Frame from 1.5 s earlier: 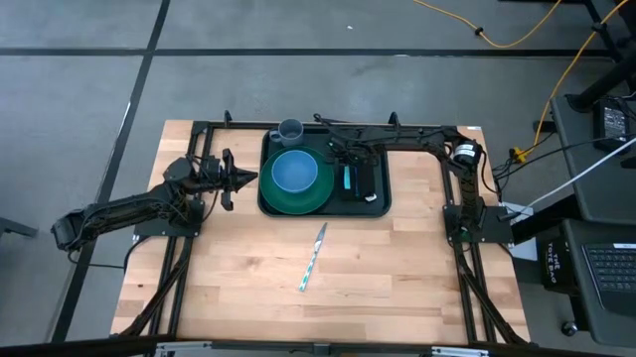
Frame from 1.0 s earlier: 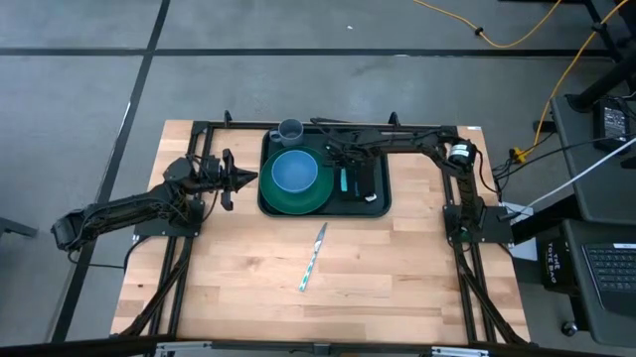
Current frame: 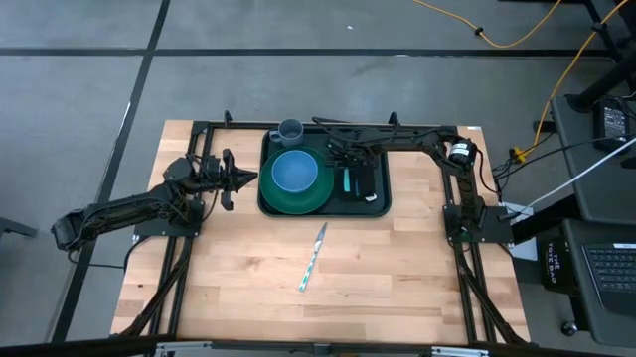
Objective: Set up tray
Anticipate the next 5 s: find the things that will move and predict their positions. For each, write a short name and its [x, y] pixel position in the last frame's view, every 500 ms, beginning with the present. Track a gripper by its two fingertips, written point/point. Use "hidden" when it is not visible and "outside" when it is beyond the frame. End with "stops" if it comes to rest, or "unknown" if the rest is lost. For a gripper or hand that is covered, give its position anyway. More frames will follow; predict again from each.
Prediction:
robot's left gripper: [258, 175]/[258, 175] [258, 175]/[258, 176] [259, 176]/[259, 176] [260, 189]/[260, 189] [266, 197]/[266, 197] [281, 206]/[281, 206] [288, 219]/[288, 219] [295, 240]/[295, 240] [308, 261]/[308, 262] stops
robot's right gripper: [344, 166]/[348, 166] [343, 165]/[349, 166] [343, 158]/[349, 158] [351, 153]/[355, 150] [351, 186]/[352, 186] [347, 201]/[347, 200] [353, 200]/[354, 199] [354, 195]/[355, 194] [355, 195]/[355, 194] [351, 197]/[352, 195] [348, 209]/[349, 208]

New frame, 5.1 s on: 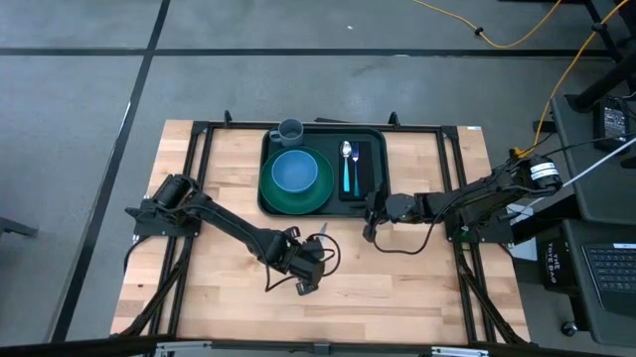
knife with blue patterned handle: [313, 257] [313, 257] [313, 257] [313, 257] [313, 257] [315, 257] [316, 260] [307, 252] [309, 243] [314, 233] [320, 223]
robot's left gripper: [310, 262]/[311, 262] [308, 265]/[310, 270] [306, 269]/[313, 279] [306, 272]/[314, 283] [301, 272]/[308, 281] [296, 272]/[300, 277] [296, 274]/[297, 275] [289, 263]/[290, 264] [289, 252]/[289, 254] [292, 241]/[293, 243] [299, 226]/[300, 228]
robot's right gripper: [348, 209]/[349, 208] [349, 210]/[349, 208] [350, 211]/[351, 209] [350, 211]/[351, 209] [351, 211]/[351, 210] [351, 212]/[351, 210] [353, 212]/[353, 211] [347, 209]/[347, 208] [344, 211]/[344, 210] [358, 212]/[358, 210] [362, 228]/[361, 226]

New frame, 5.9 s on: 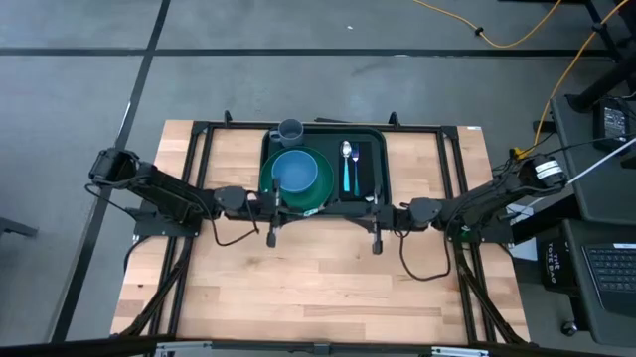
knife with blue patterned handle: [330, 205] [338, 201] [346, 197] [353, 193] [354, 193] [354, 193] [355, 192] [354, 190] [354, 189] [355, 181] [356, 171]
robot's left gripper: [307, 215]/[307, 217] [315, 200]/[315, 202] [330, 200]/[330, 202] [338, 198]/[338, 200] [339, 195]/[339, 197] [339, 196]/[339, 198] [339, 195]/[339, 198] [339, 193]/[339, 202] [329, 205]/[326, 217] [293, 213]/[293, 213] [275, 197]/[275, 198]
robot's right gripper: [344, 219]/[345, 217] [341, 205]/[342, 199] [340, 206]/[340, 195] [340, 206]/[341, 194] [340, 208]/[341, 196] [339, 205]/[340, 196] [340, 199]/[340, 196] [340, 199]/[340, 197] [340, 199]/[340, 197] [340, 191]/[341, 189] [351, 176]/[352, 175]

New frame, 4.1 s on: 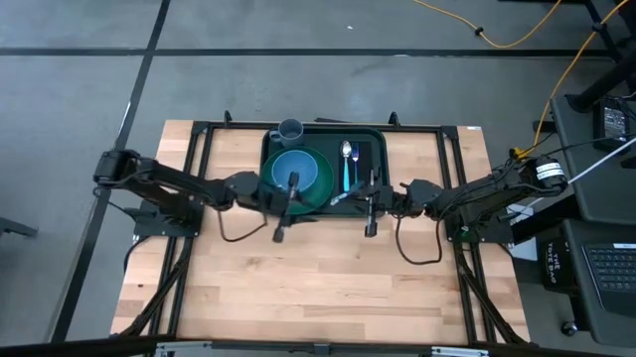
knife with blue patterned handle: [354, 188] [355, 179] [357, 170] [360, 168] [363, 167] stops
robot's left gripper: [323, 209]/[321, 219] [287, 210]/[287, 210] [275, 197]/[275, 198] stops
robot's right gripper: [339, 199]/[340, 197] [341, 186]/[341, 184] [353, 176]/[355, 174] [371, 171]/[372, 171] [368, 173]/[370, 173] [361, 172]/[363, 172] [363, 176]/[365, 176] [364, 172]/[366, 172] [367, 172]/[369, 172] [365, 173]/[367, 173] [364, 177]/[366, 177]

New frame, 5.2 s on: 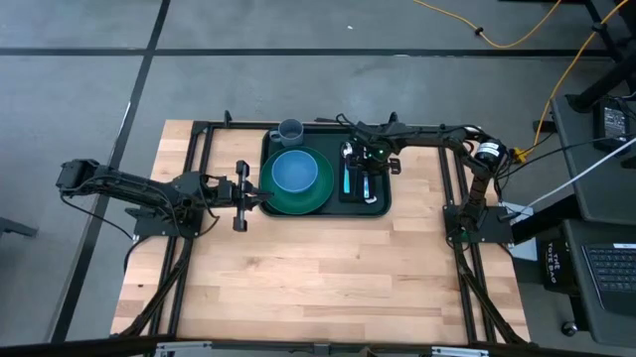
robot's left gripper: [274, 195]/[274, 195] [274, 195]/[274, 195] [274, 195]/[274, 195] [274, 195]/[274, 195] [274, 195]/[274, 195] [274, 198]/[274, 199] [274, 198]/[274, 198] [272, 193]/[272, 193] [264, 189]/[264, 189] [254, 186]/[254, 186] [248, 181]/[248, 181]
robot's right gripper: [364, 177]/[366, 177] [363, 178]/[366, 178] [363, 178]/[366, 178] [363, 177]/[366, 177] [363, 176]/[367, 177] [360, 178]/[365, 179] [372, 161]/[376, 159] [371, 156]/[371, 156] [365, 176]/[365, 176] [367, 181]/[367, 181] [368, 181]/[368, 181]

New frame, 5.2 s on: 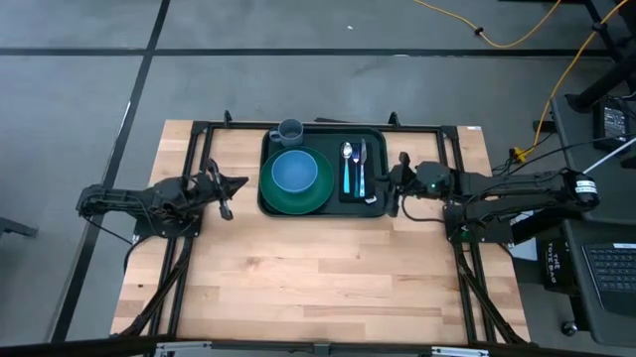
robot's right gripper: [369, 181]/[369, 181] [366, 186]/[366, 185] [362, 185]/[362, 184] [378, 185]/[378, 185] [394, 196]/[394, 196] [396, 206]/[396, 205] stops

